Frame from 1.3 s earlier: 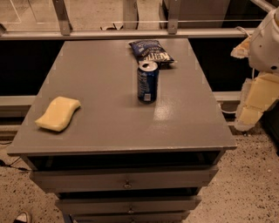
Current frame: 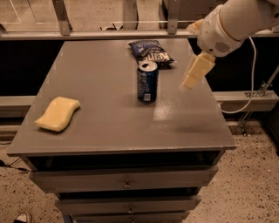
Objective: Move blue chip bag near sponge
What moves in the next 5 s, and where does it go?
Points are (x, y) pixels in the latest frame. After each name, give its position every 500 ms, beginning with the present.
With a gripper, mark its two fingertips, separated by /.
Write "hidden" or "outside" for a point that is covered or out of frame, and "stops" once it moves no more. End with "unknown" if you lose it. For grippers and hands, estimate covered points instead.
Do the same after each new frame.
blue chip bag: (151, 53) (151, 53) (151, 53) (151, 53) (151, 53) (151, 53) (151, 53) (151, 53) (151, 53) (151, 50) (152, 46)
blue soda can: (148, 82) (148, 82) (148, 82) (145, 80) (140, 78) stops
robot gripper with yellow fingers: (184, 89)/(187, 29) (181, 88)/(186, 28) (170, 84)/(178, 27) (158, 80)/(168, 26) (154, 78)/(162, 28) (151, 76)/(161, 30) (150, 71)/(163, 31) (150, 69)/(163, 35) (150, 68)/(160, 41) (149, 61)/(156, 45) (148, 55)/(153, 48)

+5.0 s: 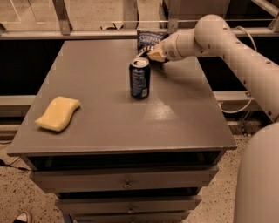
blue chip bag: (152, 46) (140, 38) (128, 30) (104, 32) (88, 41) (82, 55) (78, 68) (83, 81) (85, 86) stops
robot gripper with yellow fingers: (148, 55)/(153, 48) (139, 43)/(143, 35) (130, 31)/(134, 22) (110, 32)/(113, 21) (97, 41)/(98, 28) (90, 56)/(89, 44) (85, 68)/(83, 57) (90, 83)/(77, 57) (102, 96)/(70, 42) (109, 90)/(79, 31) (122, 75)/(99, 17)

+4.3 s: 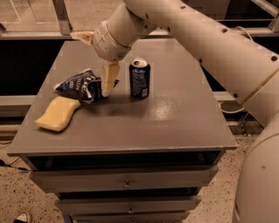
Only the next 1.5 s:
robot gripper with yellow fingers: (105, 95)/(72, 36) (118, 80)/(92, 22) (126, 67)/(114, 9) (130, 58)/(129, 0)

